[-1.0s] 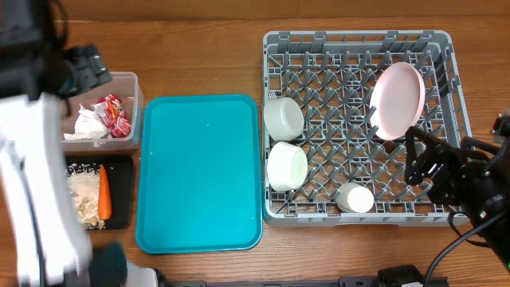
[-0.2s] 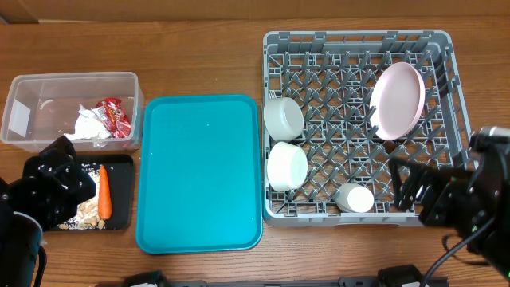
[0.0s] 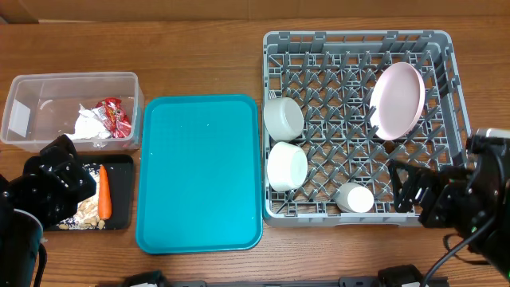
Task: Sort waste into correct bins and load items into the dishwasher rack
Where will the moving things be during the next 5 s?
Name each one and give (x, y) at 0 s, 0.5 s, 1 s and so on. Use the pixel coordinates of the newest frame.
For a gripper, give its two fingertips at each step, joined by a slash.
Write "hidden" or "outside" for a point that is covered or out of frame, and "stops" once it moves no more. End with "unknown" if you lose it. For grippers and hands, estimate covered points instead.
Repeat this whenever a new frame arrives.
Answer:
robot's left gripper: (1, 174)/(68, 140) (1, 174)/(69, 140) (2, 173)/(70, 140) (2, 173)/(70, 140) (2, 173)/(70, 140) (16, 158)/(88, 135) (65, 127)/(134, 128) (121, 159)/(172, 162) (135, 162)/(182, 165) (141, 167)/(185, 171) (141, 167)/(185, 171)
robot's right gripper: (391, 163)/(444, 167) (415, 124)/(480, 121) (372, 167)/(419, 164) (349, 167)/(390, 158) stops

